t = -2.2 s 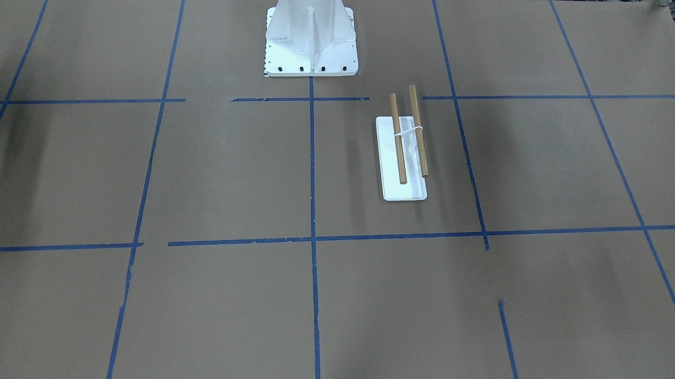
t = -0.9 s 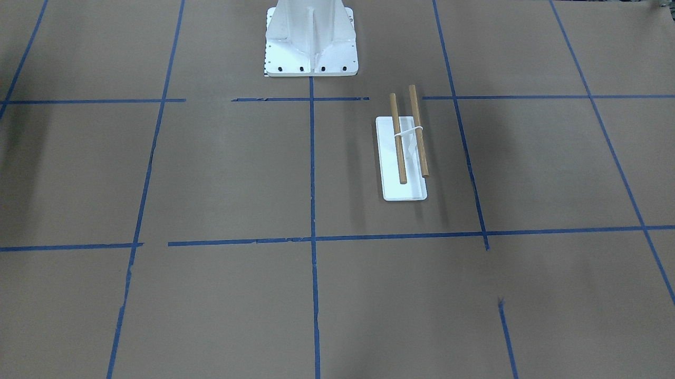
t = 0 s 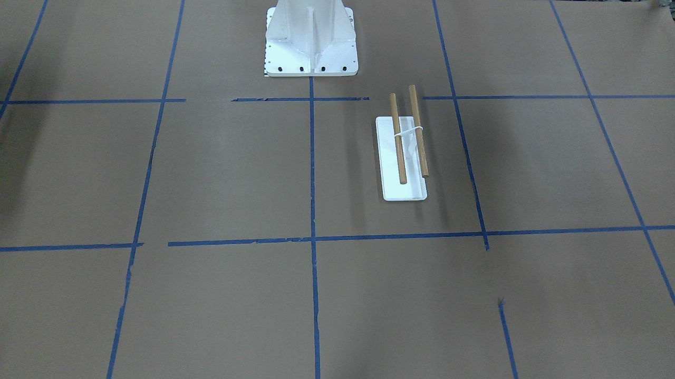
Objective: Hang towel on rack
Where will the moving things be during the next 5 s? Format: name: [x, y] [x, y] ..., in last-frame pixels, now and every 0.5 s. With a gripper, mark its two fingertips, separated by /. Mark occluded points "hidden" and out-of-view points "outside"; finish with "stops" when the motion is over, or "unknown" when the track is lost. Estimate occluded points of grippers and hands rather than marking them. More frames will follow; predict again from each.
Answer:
purple towel: hidden hidden hidden hidden hidden hidden [15, 178] [69, 167] [160, 153] [252, 139] [282, 131]
robot's left gripper: outside outside outside outside outside outside outside outside/[651, 162] [581, 176]/[552, 165] [486, 162]/[460, 156] [424, 141]/[400, 144]
robot's right gripper: outside outside outside outside outside outside outside [49, 143]/[48, 143] [182, 129]/[181, 129] [255, 105]/[255, 105] [291, 95]/[290, 95]

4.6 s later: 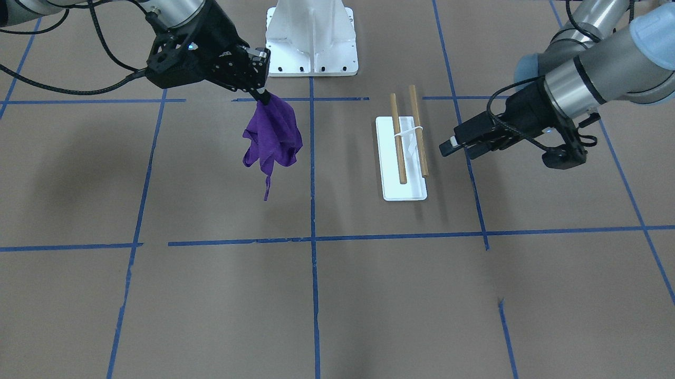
purple towel: [272, 136] [285, 130] [298, 124] [310, 119] [310, 119] [309, 118] [316, 128] [346, 172] [373, 161] [393, 144] [400, 141]
robot's left gripper: [468, 156]/[443, 152] [416, 139]/[391, 145] [374, 140]/[350, 150] [343, 136]/[317, 147] [331, 136]/[307, 146] [321, 143]/[316, 145] [320, 144]/[320, 144] [338, 134]/[338, 134] [365, 116]/[364, 116] [431, 105]/[430, 105] [471, 106]/[471, 106]
robot's right gripper: [266, 101]/[265, 101] [294, 93]/[293, 93] [303, 86]/[302, 87] [311, 82]/[310, 82] [312, 81]/[312, 82] [312, 81]/[311, 81] [310, 81]/[308, 82] [300, 75]/[279, 92] [250, 92]/[209, 117] [188, 128]/[141, 145] [157, 149]/[108, 161]

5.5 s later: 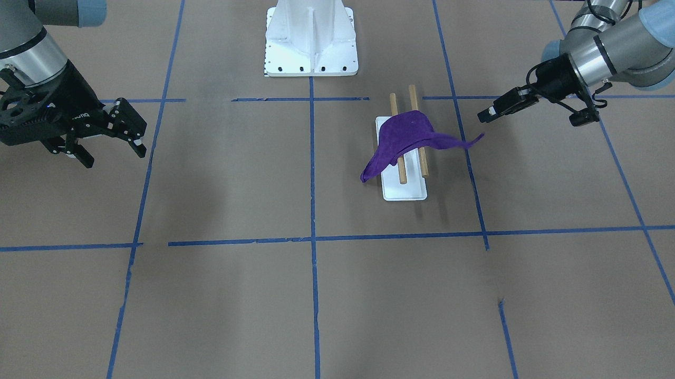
robot's left gripper: [482, 119]/[478, 119] [508, 135]/[495, 135] [585, 153]/[563, 142] outside/[674, 149] outside outside outside outside/[661, 128] outside/[668, 127] outside/[668, 127] outside/[670, 131]
robot's right gripper: [142, 155]/[93, 165] [105, 172]/[55, 179] [1, 193]/outside outside outside outside outside outside outside stops

